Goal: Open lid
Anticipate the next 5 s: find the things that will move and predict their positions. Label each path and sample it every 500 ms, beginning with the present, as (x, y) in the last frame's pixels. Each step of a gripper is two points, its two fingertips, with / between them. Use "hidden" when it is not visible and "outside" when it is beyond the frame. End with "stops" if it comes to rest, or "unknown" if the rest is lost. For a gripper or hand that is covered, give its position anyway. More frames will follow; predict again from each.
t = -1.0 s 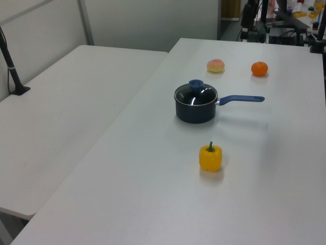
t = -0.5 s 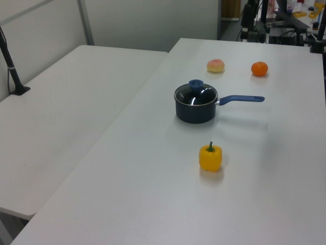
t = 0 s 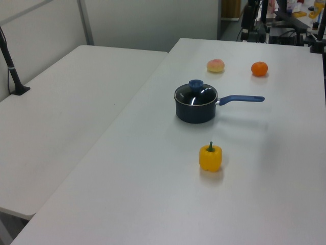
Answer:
glass lid with blue knob: (196, 93) (196, 93) (196, 93) (196, 93) (196, 93) (196, 93) (196, 93) (196, 93) (196, 93) (196, 93) (198, 86)
gripper: (248, 32)/(243, 40) (247, 37)/(243, 46) (245, 49)/(245, 59) (232, 49)/(231, 59) (213, 49)/(209, 59) (203, 60)/(199, 70) (199, 69)/(195, 79) (197, 76)/(193, 88) (197, 80)/(194, 91) (196, 83)/(194, 91) (197, 77)/(194, 85)

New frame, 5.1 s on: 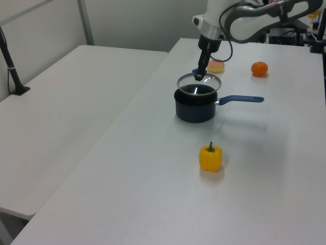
glass lid with blue knob: (199, 83) (224, 69) (257, 64) (286, 72) (292, 87) (282, 100) (270, 109) stops
gripper: (200, 71)/(198, 80) (219, 55)/(217, 64) (259, 52)/(260, 59) (281, 64)/(284, 70) (285, 78)/(289, 84) (275, 91)/(277, 99) (270, 98)/(270, 106) (273, 94)/(273, 106) (279, 57)/(280, 68) (271, 32)/(270, 41) (255, 38)/(250, 46)

